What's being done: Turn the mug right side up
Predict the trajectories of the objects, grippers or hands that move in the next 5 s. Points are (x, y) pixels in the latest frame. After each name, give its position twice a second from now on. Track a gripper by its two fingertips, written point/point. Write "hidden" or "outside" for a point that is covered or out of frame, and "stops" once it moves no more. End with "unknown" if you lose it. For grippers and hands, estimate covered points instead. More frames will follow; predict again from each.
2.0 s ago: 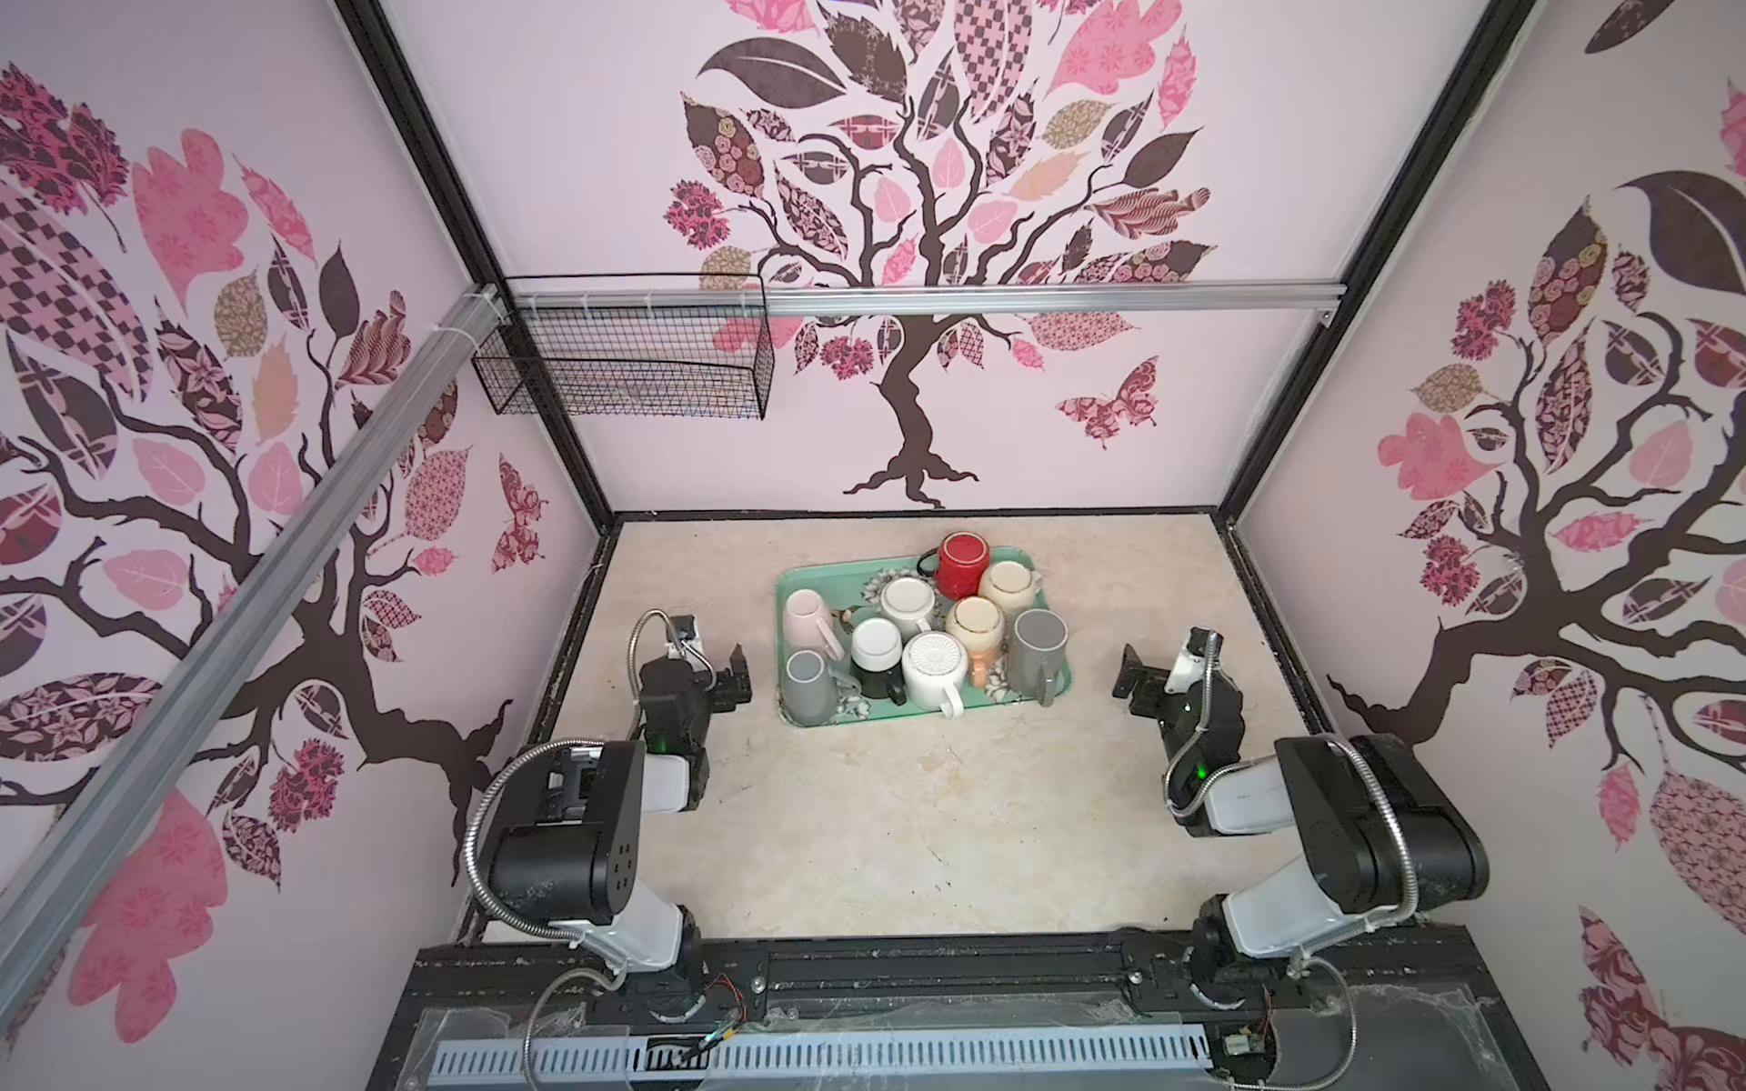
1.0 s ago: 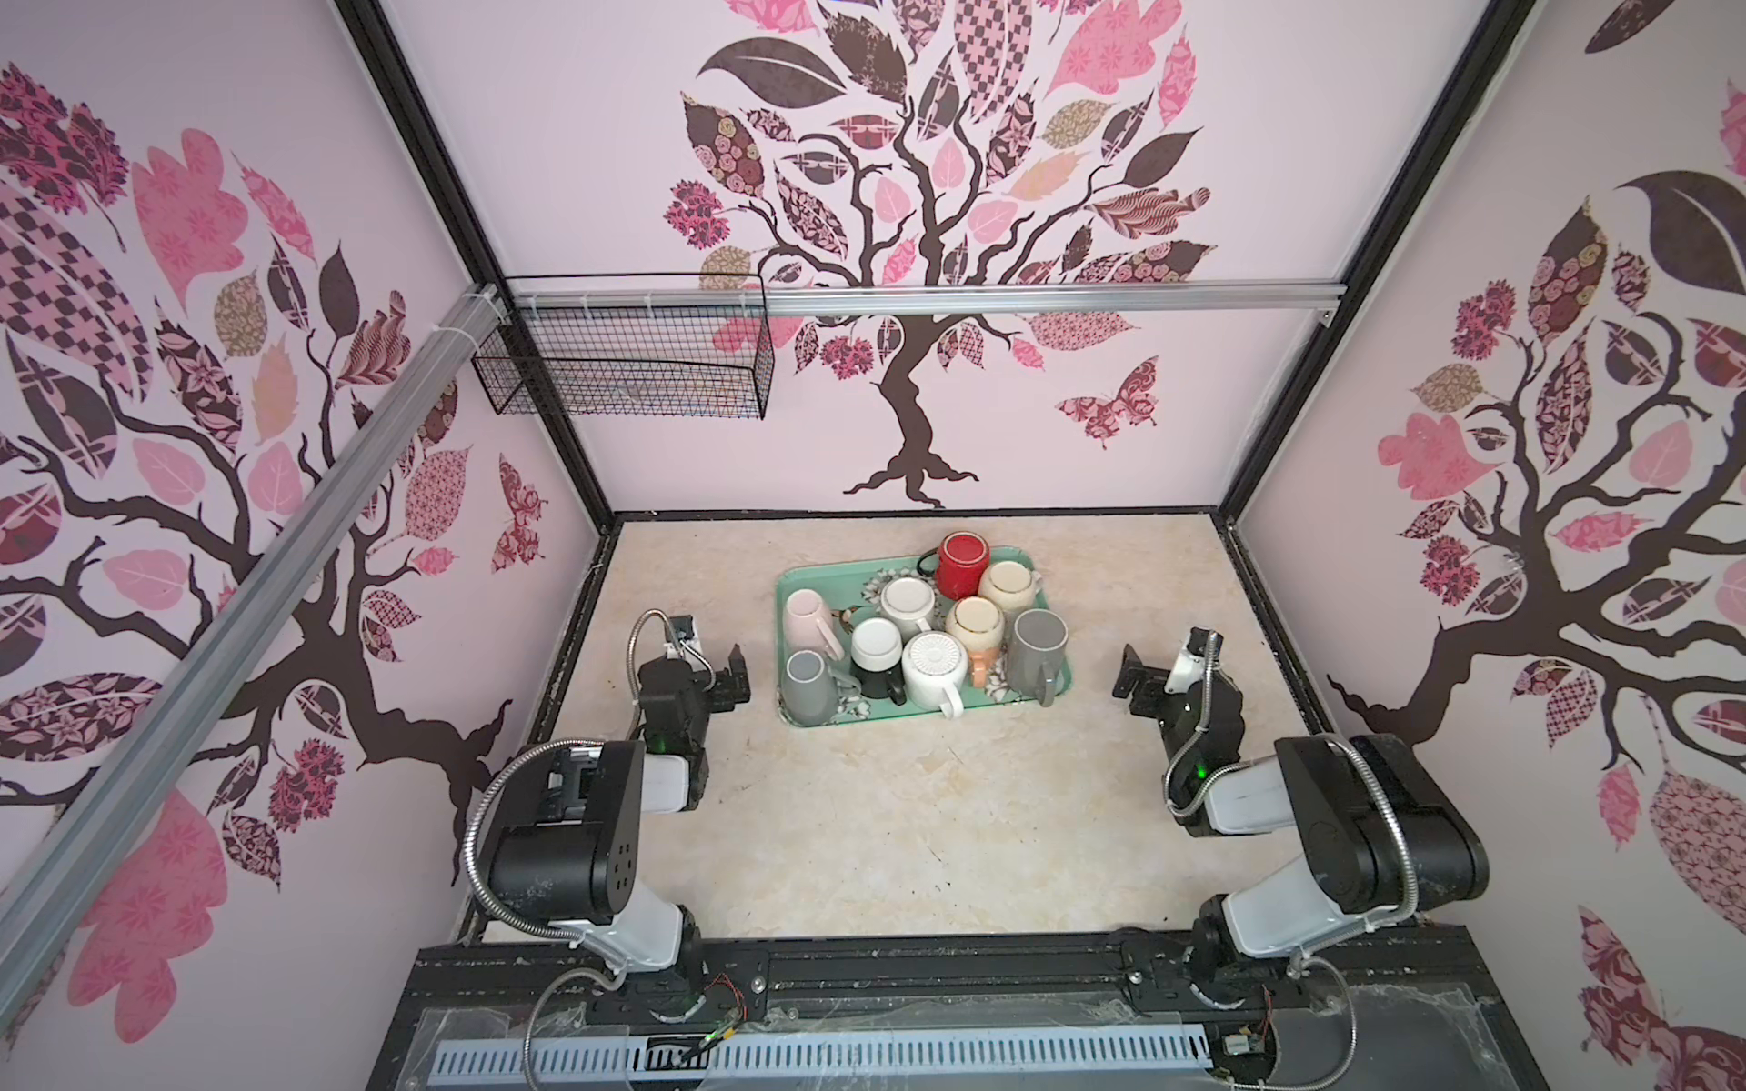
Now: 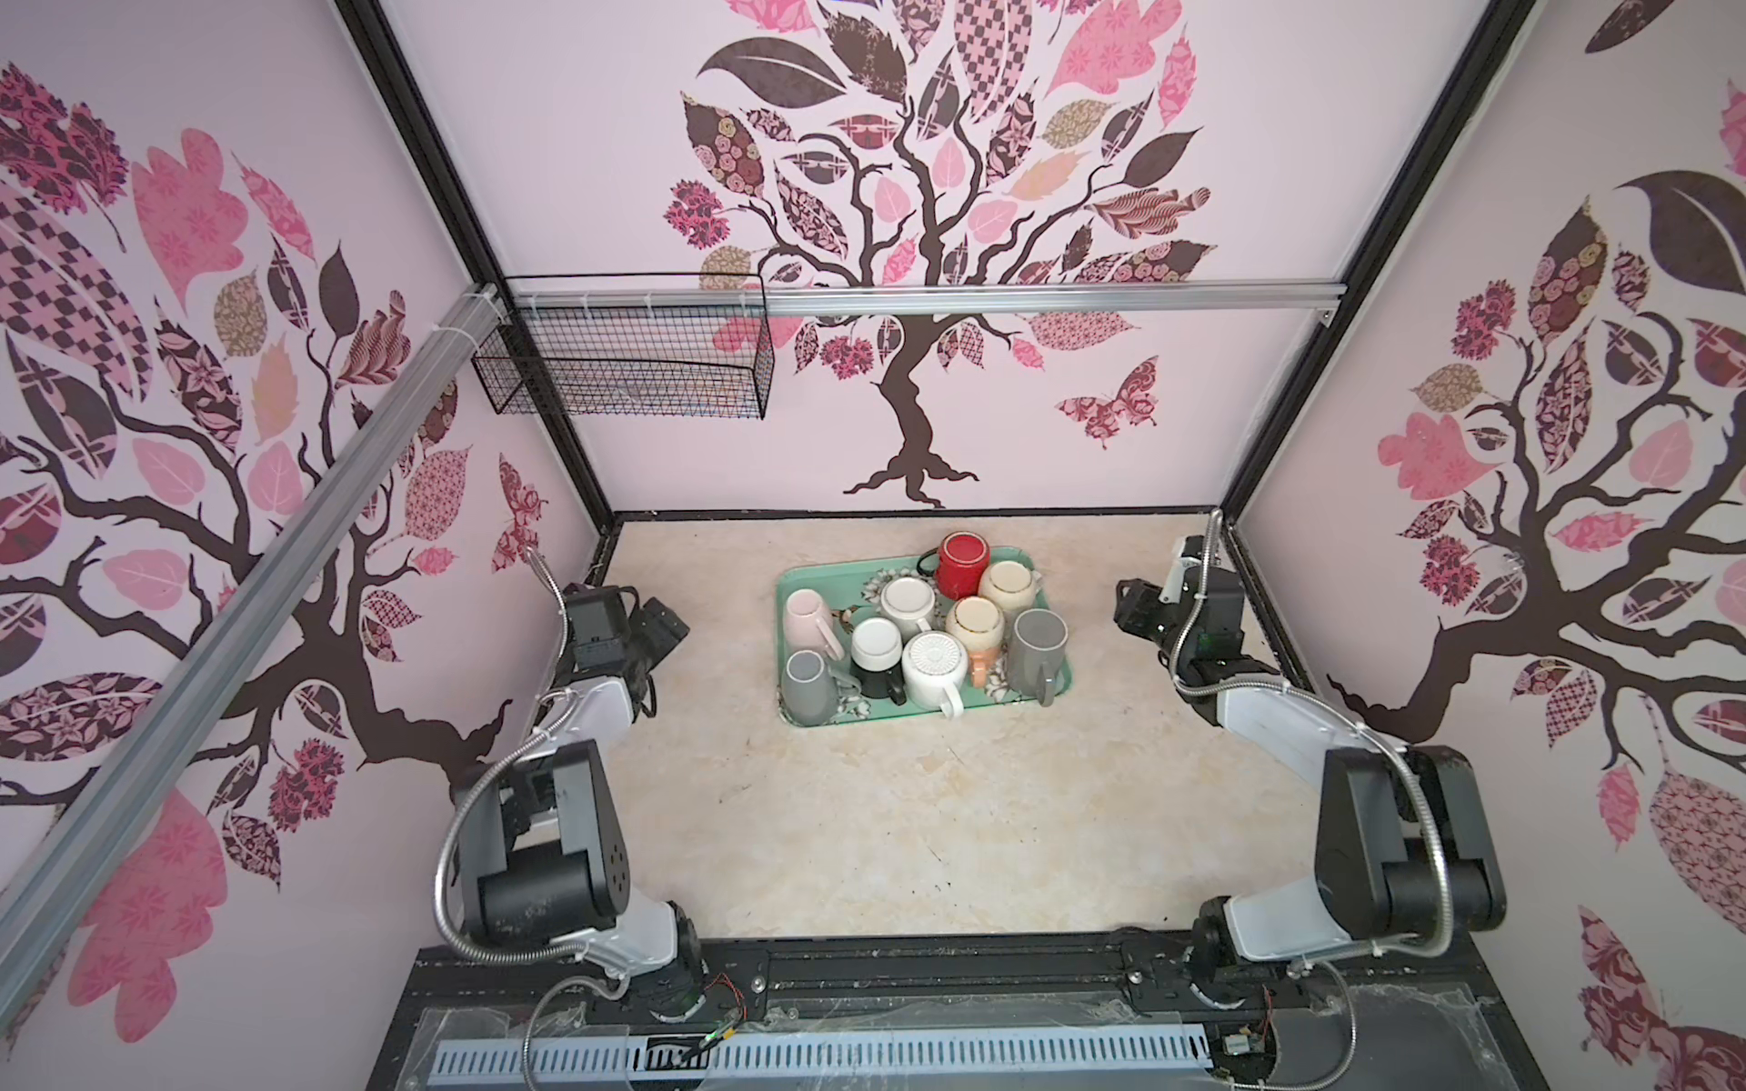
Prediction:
green floral tray: (922, 636) (922, 636) (973, 619) (1033, 600) (1075, 589) stops
large white mug: (936, 668) (936, 668) (990, 648) (1056, 625) (1098, 614) stops
black and white mug: (876, 657) (876, 657) (932, 637) (998, 614) (1042, 603) stops
light gray mug: (808, 685) (808, 685) (866, 663) (936, 638) (982, 625) stops
pink mug: (810, 622) (810, 622) (865, 604) (930, 583) (973, 570) stops
small white mug: (908, 606) (908, 606) (960, 588) (1023, 568) (1064, 559) stops
red mug: (960, 565) (960, 565) (1008, 550) (1066, 532) (1105, 524) stops
cream mug: (1007, 589) (1007, 589) (1056, 571) (1115, 552) (1157, 543) stops
peach and cream mug: (974, 633) (974, 633) (1026, 614) (1088, 592) (1129, 581) stops
dark gray mug: (1037, 652) (1037, 652) (1084, 630) (1142, 606) (1182, 597) stops
robot's left gripper: (635, 652)/(674, 614) (760, 672)/(774, 651) (814, 647)/(816, 645) (909, 617)/(911, 616) (934, 621)/(948, 613) (890, 629)/(907, 619) (885, 639)/(903, 630) (879, 660)/(897, 652) (871, 667)/(889, 661) stops
robot's right gripper: (1117, 586)/(1145, 596) (1083, 637)/(1103, 648) (1107, 654)/(1127, 669) (1174, 621)/(1196, 640) (1140, 627)/(1169, 640) (1104, 628)/(1140, 635) (1115, 631)/(1138, 633) (1108, 635)/(1119, 635) (1093, 646)/(1104, 645) (1102, 645)/(1113, 645) (1102, 631)/(1113, 632)

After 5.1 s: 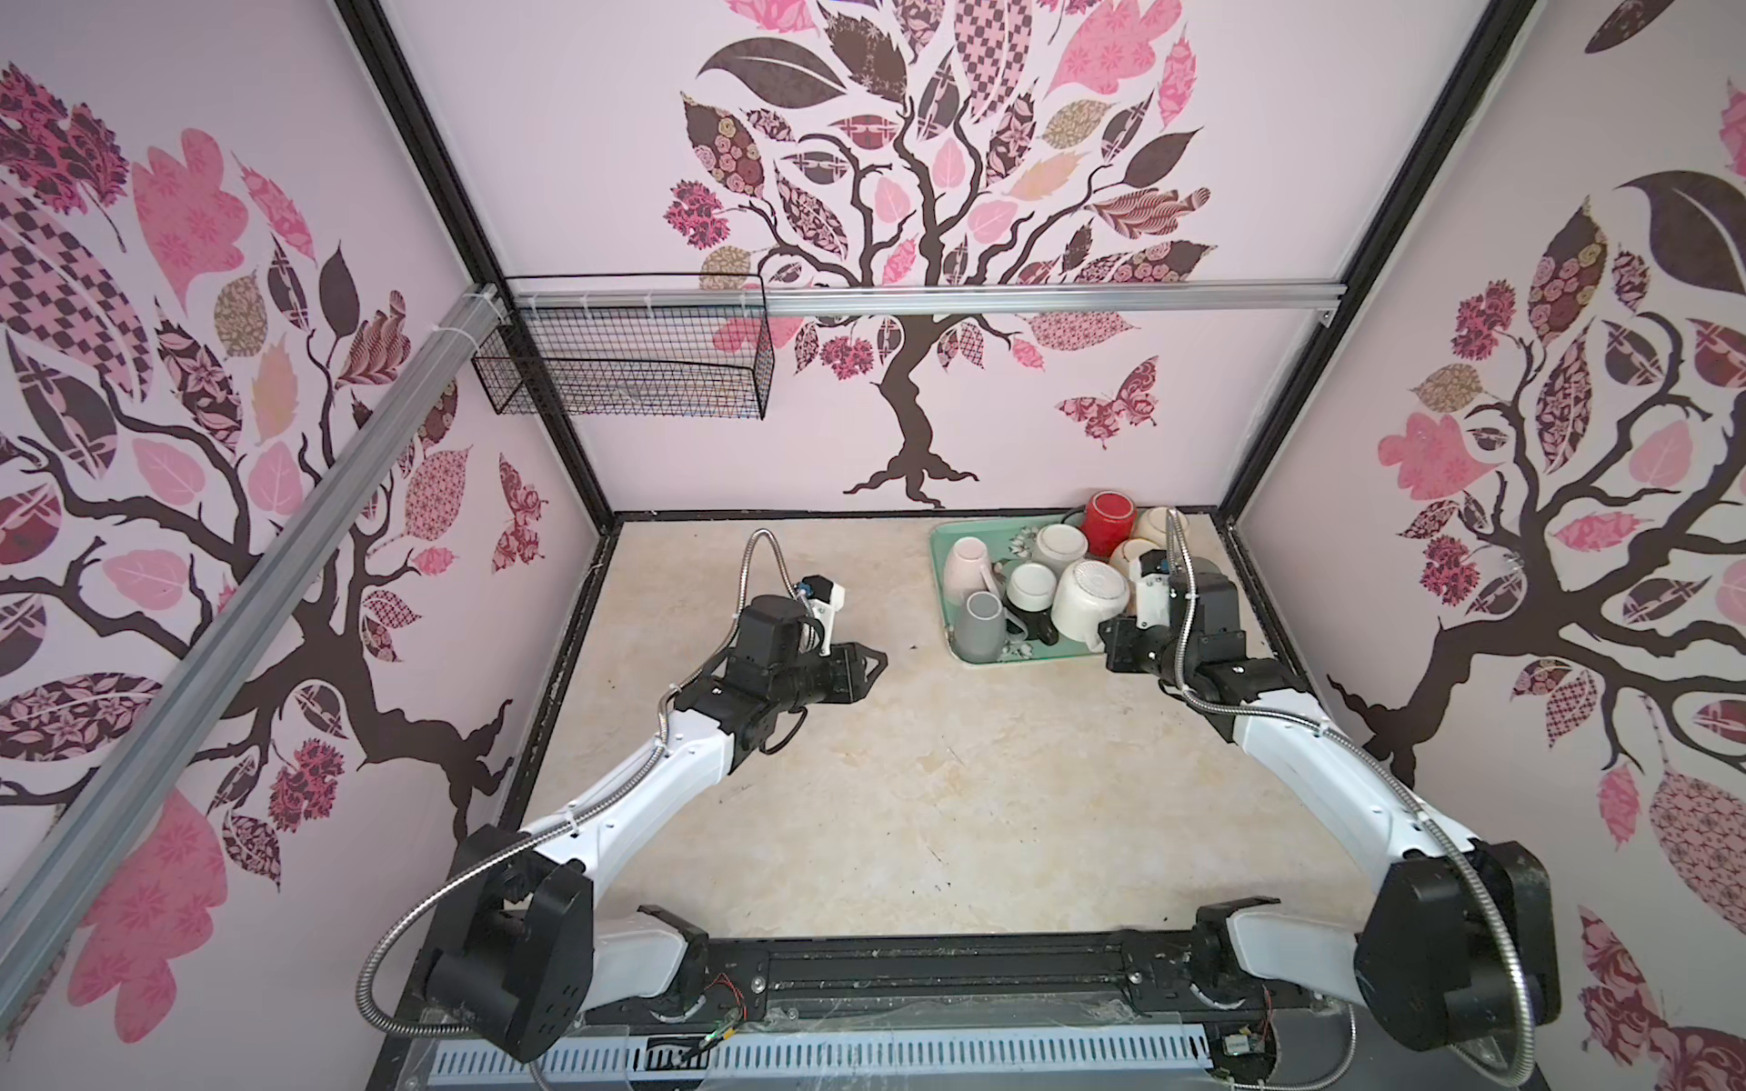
large white mug: (1088, 600) (1060, 586) (1034, 573) (1027, 566) (1026, 563) (1024, 560) (1031, 565) (971, 584) (903, 619) (878, 598) (877, 565)
robot's left gripper: (867, 662)/(887, 661) (908, 655)/(934, 659) (959, 654)/(982, 644) (1009, 636)/(1019, 616) (1030, 617)/(1033, 597) (1028, 602)/(1028, 596) (1027, 605)/(1029, 600) (976, 608)/(979, 604) (931, 614)/(934, 612) (890, 595)/(892, 594) (904, 562)/(905, 561)
robot's right gripper: (1100, 627)/(1110, 627) (1073, 605)/(1081, 607) (1057, 598)/(1062, 602) (1053, 585)/(1055, 591) (1042, 590)/(1043, 595) (1043, 594)/(1045, 599) (1038, 604)/(1048, 616) (1050, 617)/(1065, 625) (1048, 623)/(1064, 631) (1020, 641)/(1041, 648) (1005, 638)/(1031, 642)

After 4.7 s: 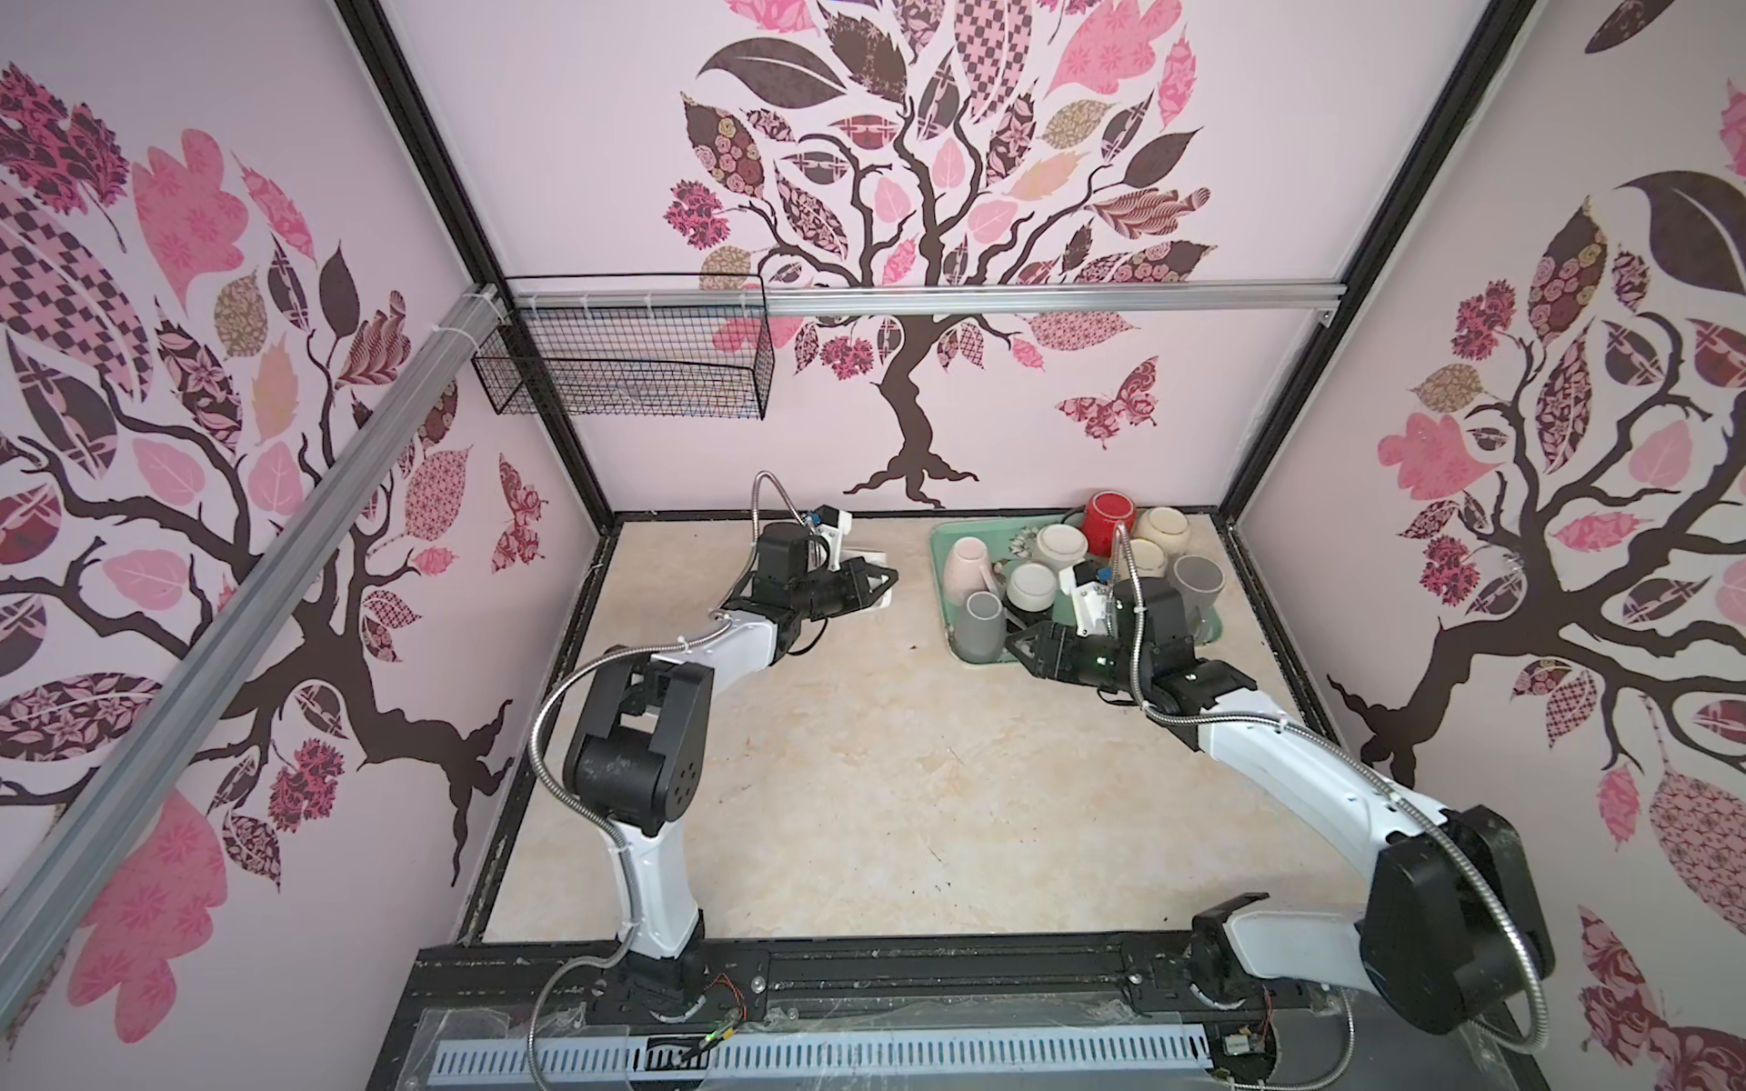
robot's left gripper: (893, 576)/(895, 575) (908, 551)/(910, 551) (908, 550)/(910, 549) (894, 577)/(904, 577) (882, 583)/(897, 581) (856, 587)/(872, 583) (851, 571)/(864, 565) (833, 586)/(845, 578) (904, 587)/(919, 586) (904, 665)/(923, 671) (919, 689)/(938, 698)
robot's right gripper: (1007, 642)/(1031, 647) (1002, 637)/(1028, 640) (1002, 637)/(1028, 639) (1005, 639)/(1032, 640) (1015, 649)/(1045, 649) (1014, 619)/(1046, 615) (1045, 640)/(1077, 640) (1037, 631)/(1066, 630) (1041, 625)/(1055, 623) (1058, 629)/(1068, 626) (1075, 641)/(1086, 638)

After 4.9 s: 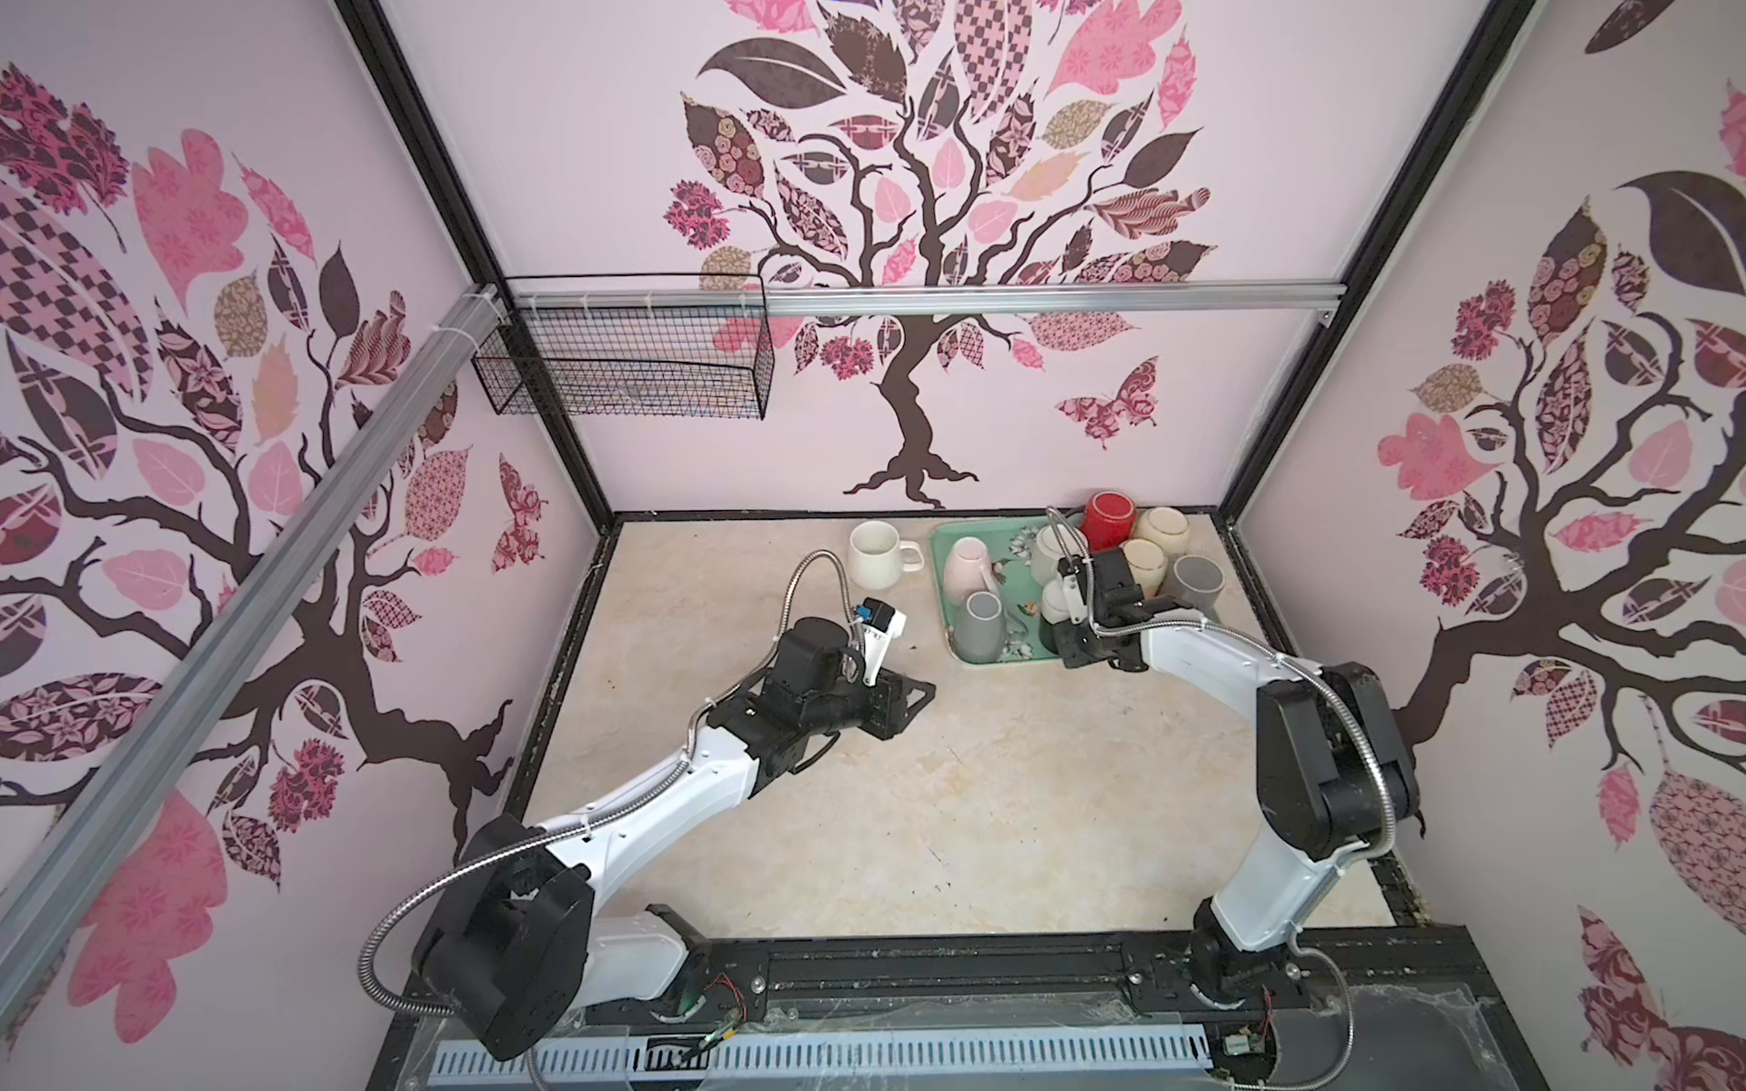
black and white mug: (1061, 614) (1066, 606) (1067, 596) (1055, 588) (1036, 589) (1025, 586) (1025, 590) (1034, 596) (1010, 596) (922, 580) (854, 574)
robot's left gripper: (916, 686)/(935, 695) (919, 695)/(939, 705) (921, 694)/(945, 705) (952, 662)/(976, 663) (988, 645)/(1002, 638) (1006, 633)/(1014, 626) (1010, 630)/(1014, 627) (1012, 639)/(1014, 637) (1000, 644)/(1002, 642) (928, 619)/(930, 617) (811, 656)/(815, 653)
robot's right gripper: (1073, 641)/(1083, 638) (1074, 631)/(1085, 629) (1073, 629)/(1083, 630) (1049, 627)/(1055, 630) (1038, 615)/(1039, 618) (1022, 621)/(1022, 624) (1022, 619)/(1022, 622) (1020, 629)/(1021, 634) (1018, 636)/(1024, 644) (1017, 636)/(1027, 642) (1019, 653)/(1035, 658)

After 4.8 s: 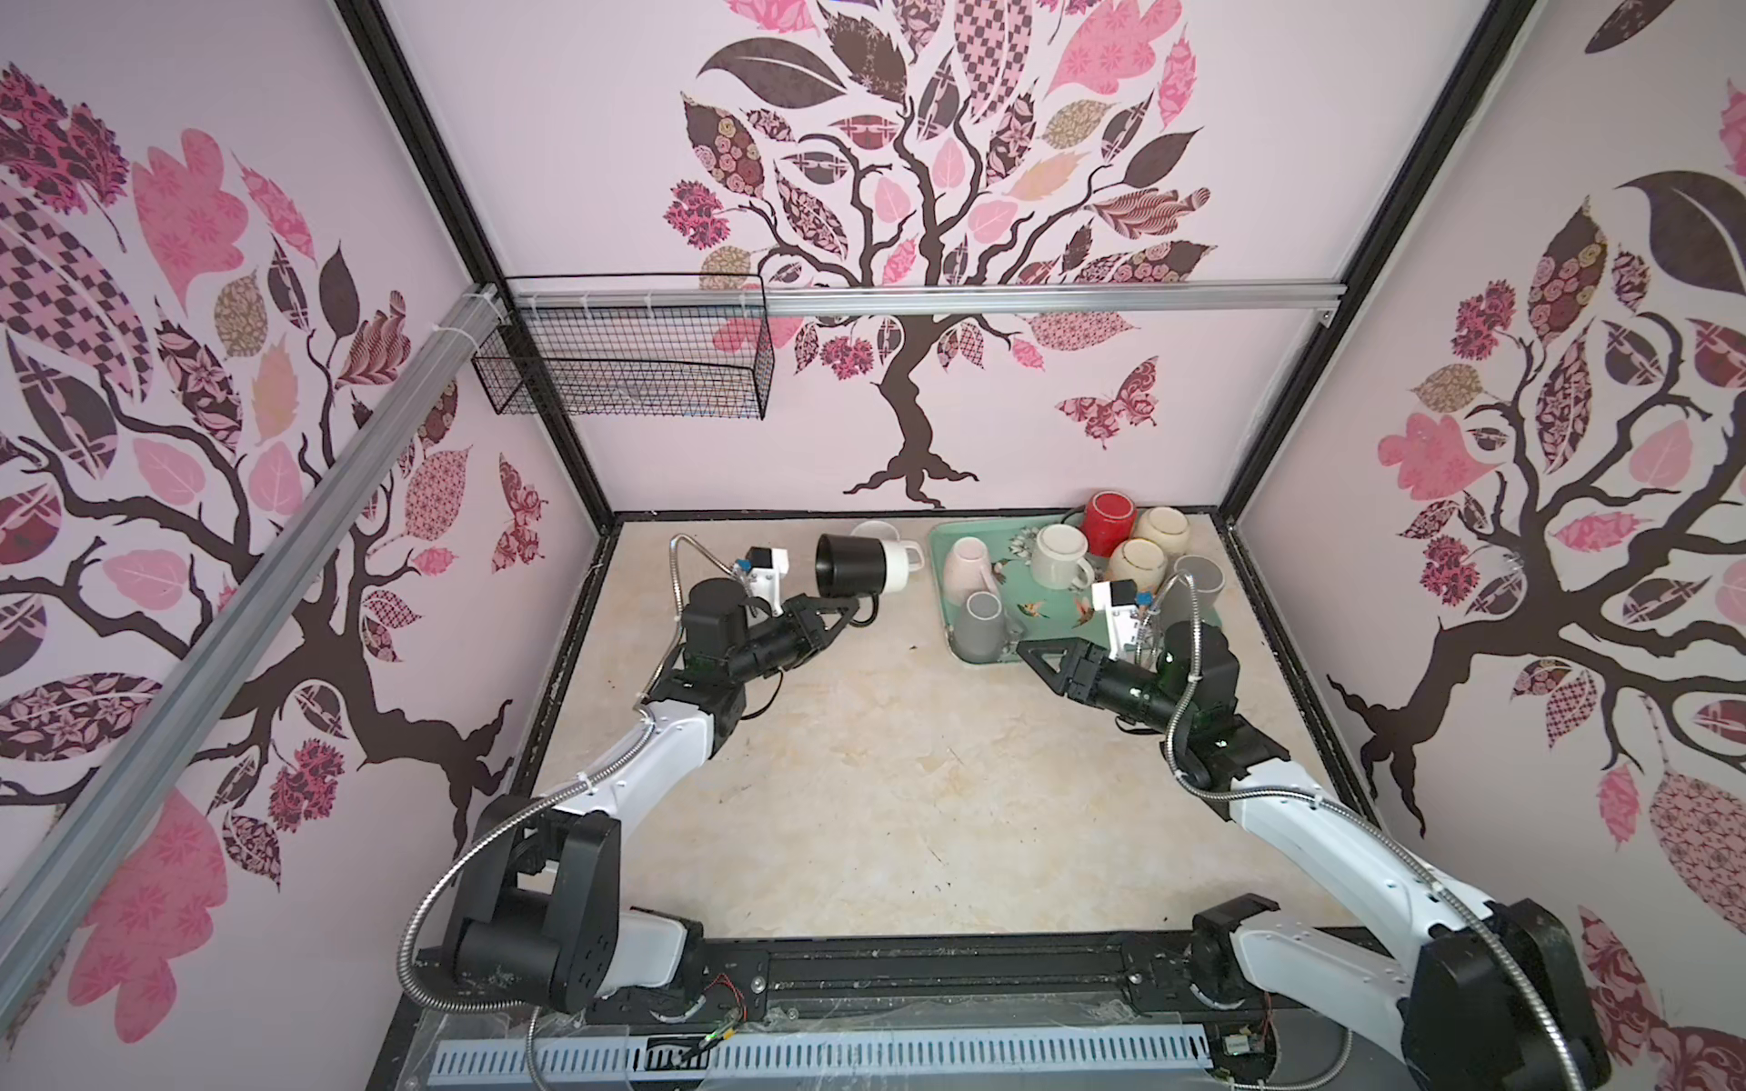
black and white mug: (859, 567) (847, 581) (835, 595) (843, 599) (854, 600) (857, 600) (865, 599) (871, 596) stops
robot's left gripper: (854, 610)/(857, 608) (807, 676)/(812, 673) (823, 645)/(829, 645) (838, 631)/(845, 631) (841, 616)/(863, 613) (800, 620)/(811, 616) (866, 654)/(876, 651) (888, 631)/(898, 627) (905, 616)/(915, 613) (910, 612)/(920, 609) (943, 656)/(952, 655)
robot's right gripper: (1017, 647)/(1030, 652) (1021, 656)/(1038, 661) (1023, 656)/(1041, 661) (1027, 661)/(1046, 665) (1028, 664)/(1048, 667) (1027, 664)/(1047, 668) (1024, 650)/(1045, 653) (1036, 651)/(1059, 658) (1029, 622)/(1052, 628) (1014, 605)/(1036, 610) (1007, 604)/(1025, 609)

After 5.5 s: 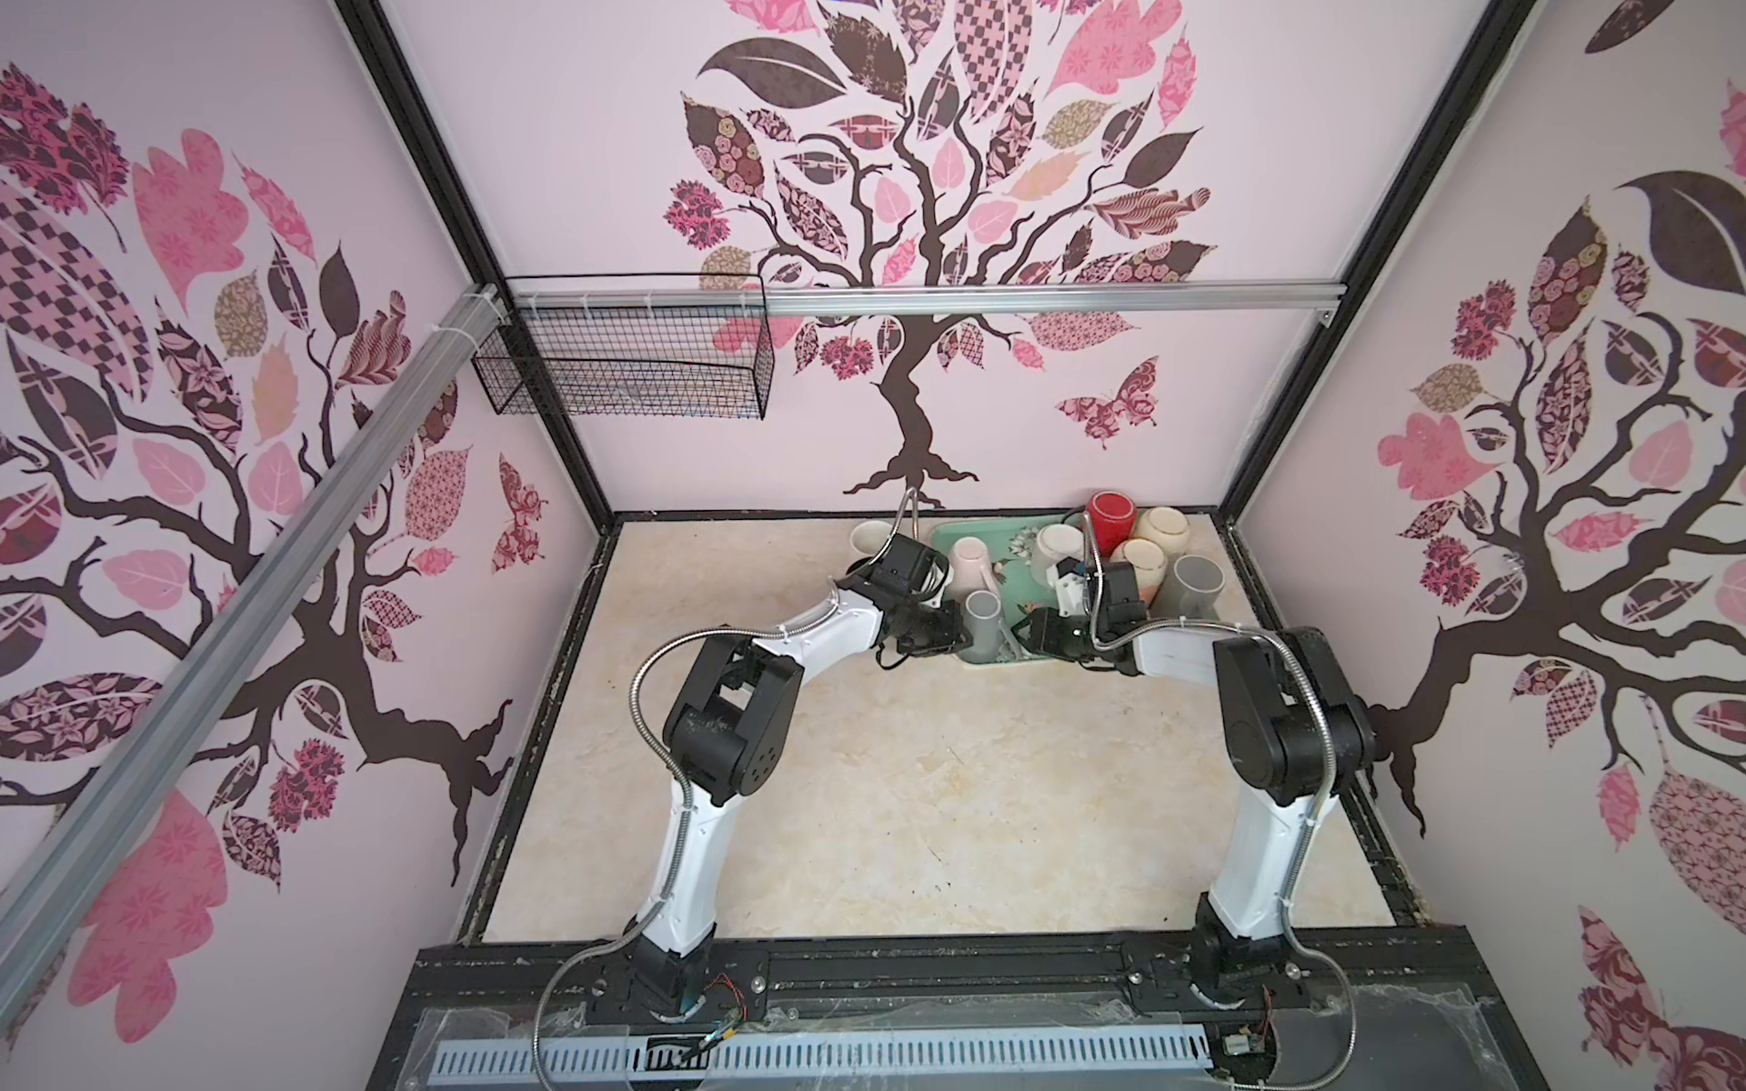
light gray mug: (982, 625) (987, 617) (985, 616) (982, 613) (989, 606) (1012, 604) (1010, 569) (1002, 553) stops
robot's left gripper: (961, 642)/(970, 641) (964, 634)/(973, 632) (954, 633)/(964, 631) (950, 640)/(960, 638) (943, 640)/(952, 638) (931, 641)/(942, 640) (868, 607)/(888, 608) (847, 609)/(882, 613) (951, 624)/(971, 633) (979, 594)/(990, 598) (994, 600)/(997, 601)
robot's right gripper: (1010, 632)/(1027, 637) (1016, 624)/(1038, 625) (994, 630)/(1027, 620) (993, 633)/(1017, 624) (1008, 633)/(1016, 629) (1034, 633)/(1043, 630) (1029, 601)/(1038, 600) (999, 590)/(1002, 591) stops

